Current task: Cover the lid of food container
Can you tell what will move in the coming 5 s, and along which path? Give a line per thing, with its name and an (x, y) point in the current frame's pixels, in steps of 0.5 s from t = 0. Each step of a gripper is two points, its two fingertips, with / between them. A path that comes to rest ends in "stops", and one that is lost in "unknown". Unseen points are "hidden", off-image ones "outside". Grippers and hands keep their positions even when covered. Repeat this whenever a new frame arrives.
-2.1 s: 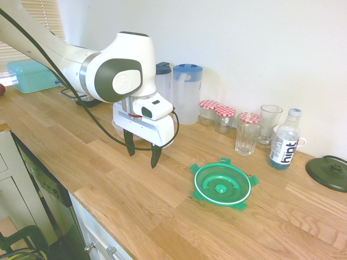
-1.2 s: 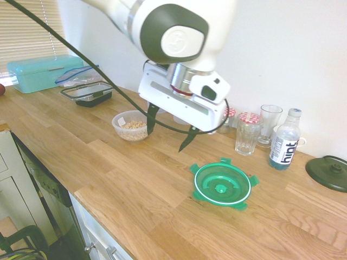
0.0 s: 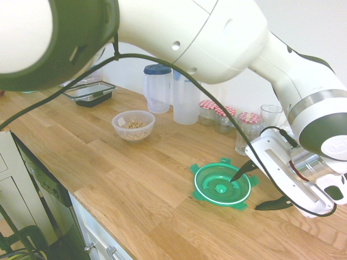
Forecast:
green plastic lid with white handle: (222, 184) (222, 184) (221, 184) (216, 181) (212, 178) (209, 176) (208, 173) (229, 149) (233, 129) (213, 113) (194, 94)
robot gripper with black fingers: (230, 181)/(255, 209) (220, 175)/(243, 202) (214, 173)/(236, 199) (210, 175)/(230, 198) (209, 180)/(223, 196) (210, 183)/(219, 192) (213, 183)/(218, 187) (239, 153)/(243, 160) (242, 125)/(249, 131) (212, 94)/(225, 100) (186, 71)/(198, 73)

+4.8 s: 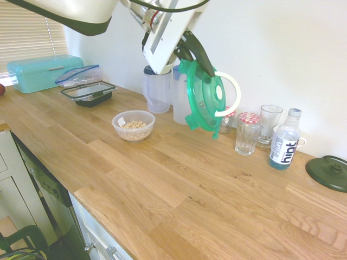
green plastic lid with white handle: (204, 97) (177, 90) (140, 89) (134, 97) (128, 103) (128, 105) (132, 106) (136, 109) stops
robot gripper with black fingers: (200, 73)/(213, 76) (164, 69)/(176, 69) (126, 70)/(136, 70) (121, 80)/(130, 80) (115, 88)/(123, 87) (115, 90)/(123, 89) (120, 93)/(128, 91) (124, 96)/(132, 94) stops

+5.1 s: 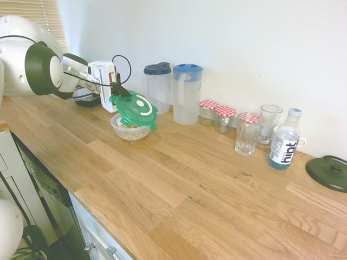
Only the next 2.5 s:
green plastic lid with white handle: (136, 110) (132, 113) (133, 118) stops
robot gripper with black fingers: (123, 98)/(131, 96) (118, 108)/(122, 98) (110, 118)/(110, 97) (90, 117)/(97, 99) (95, 114)/(110, 105) (104, 112)/(125, 110)

